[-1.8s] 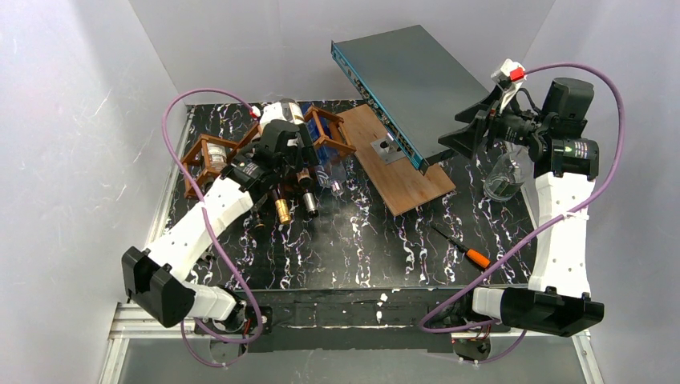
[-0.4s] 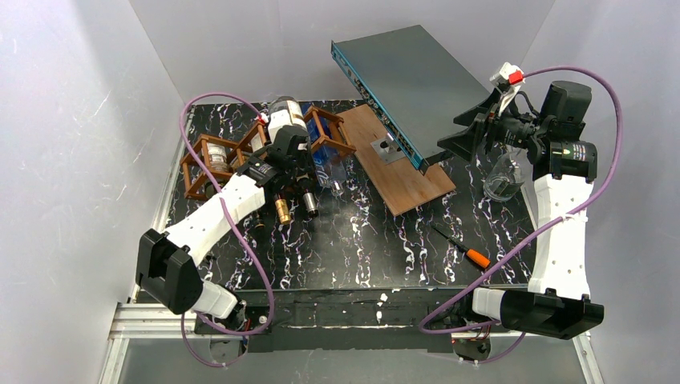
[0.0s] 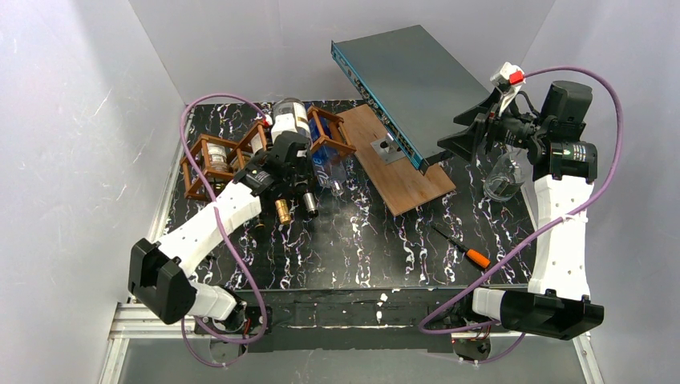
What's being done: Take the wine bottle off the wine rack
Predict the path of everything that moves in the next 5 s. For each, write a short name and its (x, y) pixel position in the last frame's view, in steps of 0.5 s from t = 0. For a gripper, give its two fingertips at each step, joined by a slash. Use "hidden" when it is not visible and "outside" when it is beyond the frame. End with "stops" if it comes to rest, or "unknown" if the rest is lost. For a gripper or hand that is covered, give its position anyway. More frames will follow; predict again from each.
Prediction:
clear bottle with black cap: (290, 125) (290, 126) (290, 126) (291, 130) (290, 134) (291, 138) (297, 148) (302, 161) (309, 173) (321, 186) (332, 202)
left gripper: (306, 164)/(289, 170) (305, 168)/(288, 174) (303, 171)/(287, 177) (301, 175)/(285, 181) (299, 178)/(283, 183) (299, 182)/(283, 186) (300, 189)/(284, 194) (302, 199)/(286, 204) (305, 209)/(290, 214) (312, 218)/(298, 226) (318, 228)/(308, 240)
right gripper: (454, 120)/(437, 142) (453, 121)/(437, 143) (453, 121)/(437, 144) (453, 122)/(437, 145) (453, 123)/(437, 146) (453, 123)/(437, 146) (453, 123)/(437, 146) (453, 124)/(437, 148) (452, 126)/(436, 151) (451, 132)/(435, 157) (449, 144)/(434, 171)

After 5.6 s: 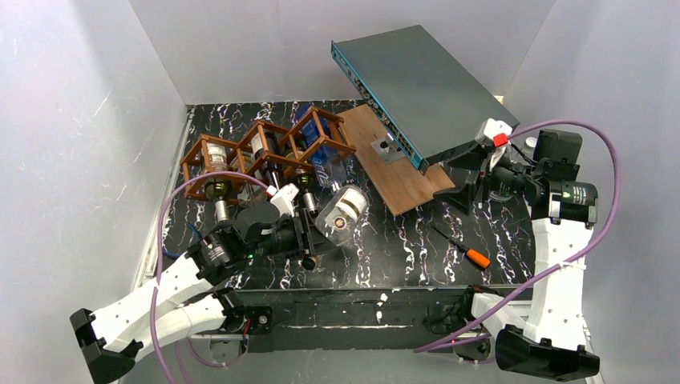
clear bottle with black cap: (338, 220) (344, 228) (350, 241) (359, 244) (369, 242) (379, 241) (389, 239) (391, 236) (389, 234) stops
left gripper: (325, 238)/(320, 251) (331, 239)/(328, 256) (340, 242)/(339, 261) (353, 242)/(349, 261) (367, 240)/(359, 259) (381, 237)/(370, 256) (390, 235)/(379, 253) (395, 227)/(384, 248) (401, 221)/(384, 242) (399, 214)/(382, 235) (395, 209)/(376, 224)
right gripper: (443, 161)/(433, 194) (441, 178)/(432, 213) (436, 193)/(429, 229) (422, 209)/(421, 245) (408, 220)/(411, 257) (401, 224)/(404, 256) (397, 225)/(399, 252) (393, 224)/(395, 250) (391, 223)/(393, 249) stops

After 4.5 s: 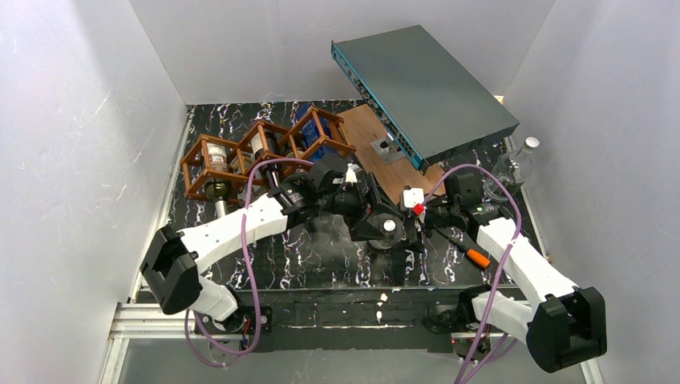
clear bottle with black cap: (386, 231) (387, 231) (389, 230) (391, 230) (391, 230) (391, 230) (391, 230) (391, 230) (391, 230) (398, 233) (412, 237)
left gripper: (400, 214)/(382, 237) (395, 209)/(377, 225) (371, 210)/(353, 223) (347, 215)/(327, 231) (334, 217)/(312, 236) (325, 216)/(302, 237) (326, 214)/(303, 237) (328, 214)/(305, 236) (328, 214)/(306, 236) (327, 214)/(304, 236) (324, 215)/(301, 238)
right gripper: (389, 222)/(391, 249) (391, 219)/(393, 245) (396, 217)/(398, 242) (400, 213)/(400, 238) (401, 211)/(400, 235) (401, 210)/(401, 235) (404, 207)/(403, 234) (399, 201)/(400, 225) (395, 197)/(396, 215) (401, 201)/(402, 215) (416, 203)/(417, 218)

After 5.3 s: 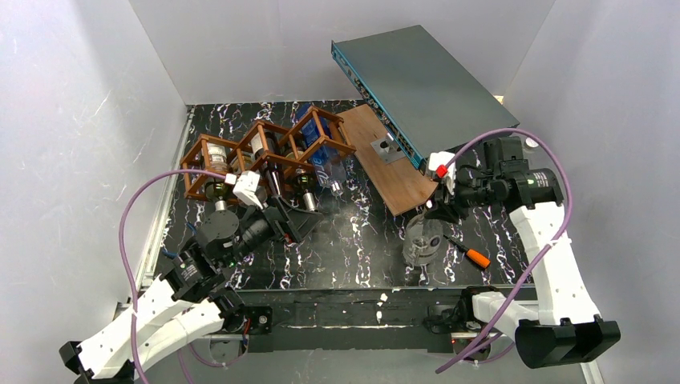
clear bottle with black cap: (424, 237) (439, 229) (452, 226) (469, 219) (514, 202) (521, 201) stops
left gripper: (322, 215)/(299, 240) (317, 217)/(294, 243) (312, 220)/(290, 245) stops
right gripper: (428, 203)/(428, 216) (445, 195)/(444, 210) (458, 190)/(457, 206) (474, 183)/(474, 199) (525, 167)/(525, 187) (535, 164)/(538, 183) (531, 161)/(533, 182) (524, 157)/(526, 182) (512, 157)/(514, 182) (490, 154)/(488, 176) (456, 146)/(442, 162)

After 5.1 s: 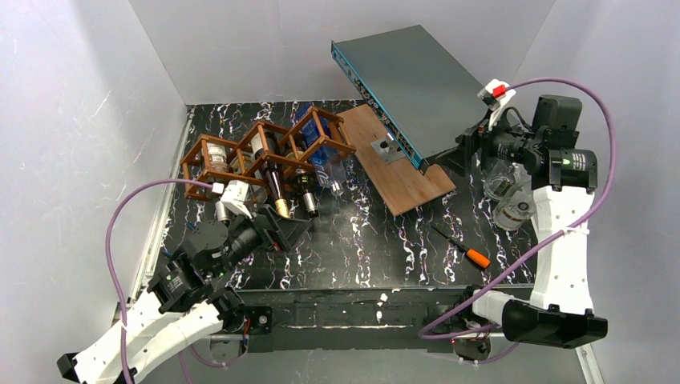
left gripper: (310, 221)/(288, 248) (319, 214)/(300, 239) (317, 211)/(300, 235) (301, 213)/(285, 239) (287, 220)/(270, 247) (280, 225)/(263, 253) stops
right gripper: (450, 144)/(435, 160) (411, 147)/(403, 169) (362, 155)/(359, 181) (321, 175)/(322, 195) (326, 176)/(314, 187) (340, 174)/(326, 183) (340, 171)/(325, 179) (340, 169)/(325, 176) (340, 169)/(325, 177) (341, 173)/(326, 180) (341, 176)/(326, 184)

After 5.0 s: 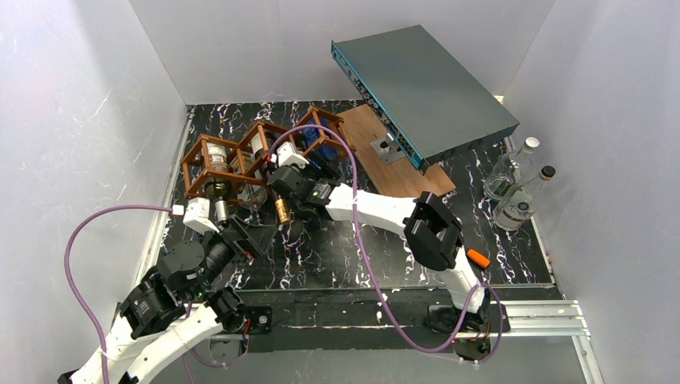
blue glass bottle: (323, 156) (325, 160) (325, 162) (327, 167) (331, 170) (335, 177) (340, 180) (341, 180) (345, 182) (357, 194) (363, 202)
left gripper: (276, 227)/(259, 256) (277, 226)/(261, 256) (279, 225)/(264, 254) (282, 224)/(266, 252) (285, 223)/(269, 251) (287, 222)/(270, 250) (290, 221)/(274, 249) (294, 221)/(278, 247) (299, 221)/(283, 245) (304, 220)/(289, 245) (306, 220)/(292, 245)
right gripper: (341, 176)/(326, 184) (343, 180)/(328, 188) (343, 182)/(328, 190) (346, 186)/(331, 193) (350, 189)/(335, 197) (355, 195)/(340, 203) (362, 197)/(347, 206) (364, 197)/(349, 206) (369, 198)/(355, 209) (381, 208)/(368, 219) (387, 214)/(374, 225)

